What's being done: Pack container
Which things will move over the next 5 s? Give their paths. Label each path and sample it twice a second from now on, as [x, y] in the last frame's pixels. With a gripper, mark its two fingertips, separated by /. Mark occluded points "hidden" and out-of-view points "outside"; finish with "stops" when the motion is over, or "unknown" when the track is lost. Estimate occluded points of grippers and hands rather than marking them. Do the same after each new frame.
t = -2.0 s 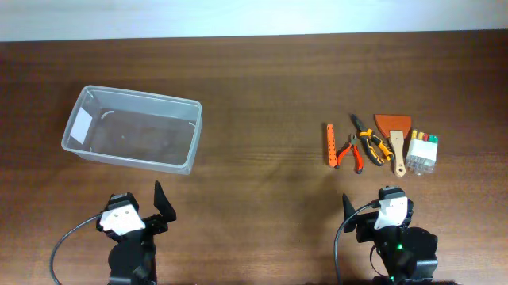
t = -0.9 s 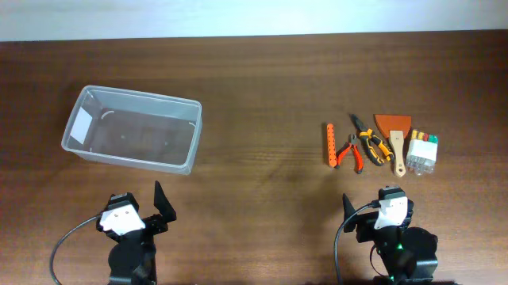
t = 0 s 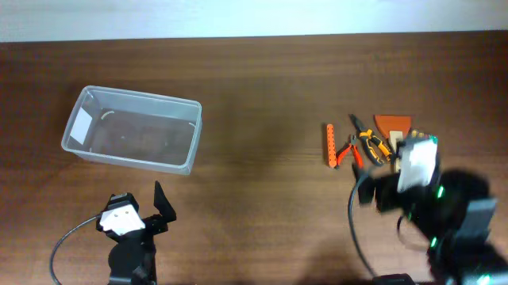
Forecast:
clear plastic bin: [133, 129] [133, 129] [133, 129] [133, 129] [147, 135] [204, 140] [223, 135] stops
robot's right gripper: [353, 167]/[398, 154] [279, 88]/[318, 71] [194, 140]/[226, 131] [183, 149]/[212, 141] [200, 148]/[214, 144] [271, 145]/[277, 145] [284, 153]/[290, 154] [311, 87]/[347, 91] [430, 109]/[463, 130] [408, 137]/[433, 151] [408, 141]/[431, 154]

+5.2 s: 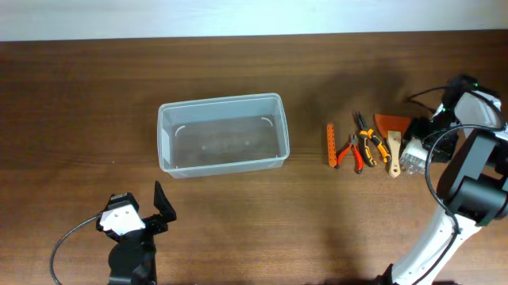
clear case of colored screwdrivers: [417, 153] [354, 139] [291, 126] [251, 126] [251, 141] [247, 140] stops
robot's right gripper: [404, 146]/[429, 160] [409, 153]/[422, 161] [353, 72]/[370, 76] [231, 129]/[247, 124] [237, 139]/[271, 132] [334, 73]/[377, 78] [386, 130]/[422, 140] [377, 138]/[406, 148] [376, 138]/[405, 148] [376, 139]/[405, 150] [378, 141]/[406, 155]

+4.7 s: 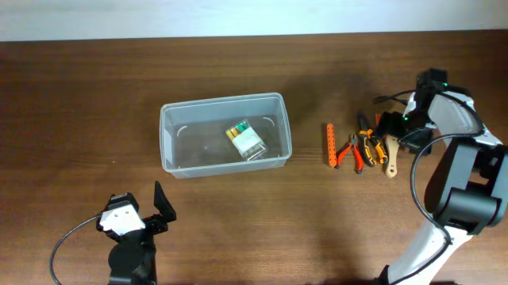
robot's right gripper: [377, 139]/[408, 151] [378, 140]/[407, 155] [374, 131]/[402, 146] [383, 134]/[411, 147] [382, 143]/[409, 153] [380, 146]/[408, 154] [386, 148]/[403, 152] [384, 144]/[398, 147] [354, 91]/[373, 91] [382, 135]/[409, 142] [381, 142]/[407, 151]

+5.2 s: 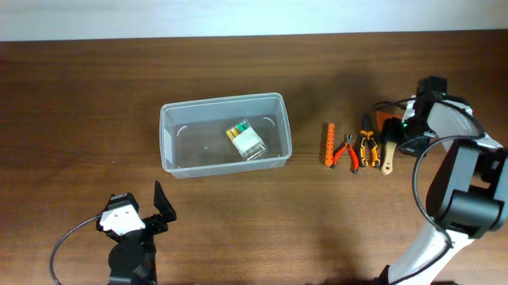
orange scraper with wooden handle: [392, 138] [393, 131] [394, 118] [375, 113] [318, 125] [260, 136] [222, 144] stops
robot's right gripper: [381, 142]/[404, 151] [383, 140]/[401, 146] [385, 145]/[392, 148] [371, 78]/[381, 79] [247, 117]/[252, 109] [244, 143]/[257, 118] [302, 59]/[343, 40] [359, 101]/[392, 108] [371, 144]/[394, 148] [374, 154]/[390, 156] [382, 155]/[383, 155]

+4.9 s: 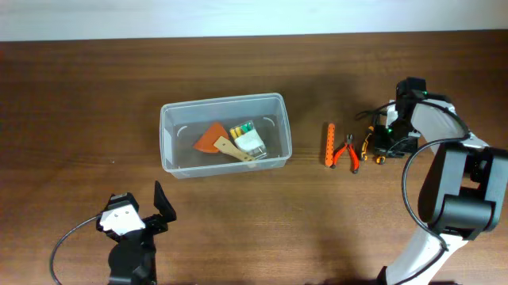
yellow and black long-nose pliers: [373, 139] [359, 138] [284, 138] [210, 139] [212, 151] stops
small red-handled cutters: [347, 154] [346, 154] [346, 154] [346, 154] [346, 154] [346, 154] [346, 153] [347, 152] [337, 135] [291, 76] [256, 101]
robot's right gripper: [381, 155]/[383, 155] [384, 143]/[385, 143] [289, 94]/[291, 93] [229, 131]/[229, 130] [232, 127]/[250, 95] [365, 80]/[402, 85] [350, 150]/[371, 156] [355, 162]/[362, 164] [353, 162]/[354, 162] [280, 83]/[281, 82] [224, 137]/[224, 136]

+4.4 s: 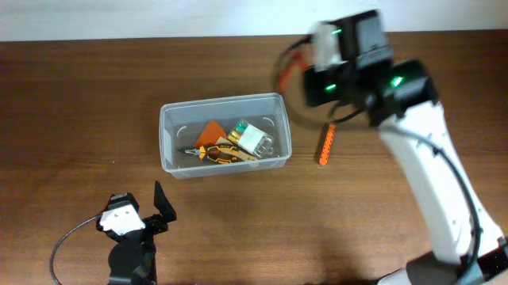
small red-handled cutters: [298, 71] [263, 96] [229, 121] [206, 137] [201, 140] [196, 142] stops
orange bit holder strip: [327, 144] [327, 144] [327, 144] [327, 144] [327, 144] [327, 144] [327, 144] [327, 144] [314, 117] [280, 118] [243, 127]
robot's right gripper: [310, 80]/[311, 79] [225, 130]/[225, 129] [230, 131]/[230, 130] [214, 146]/[227, 115] [305, 55]/[349, 41] [321, 120]/[347, 126] [320, 129]/[339, 134] [323, 140]/[334, 143] [323, 129]/[325, 129] [221, 119]/[222, 117] [223, 143]/[226, 115]

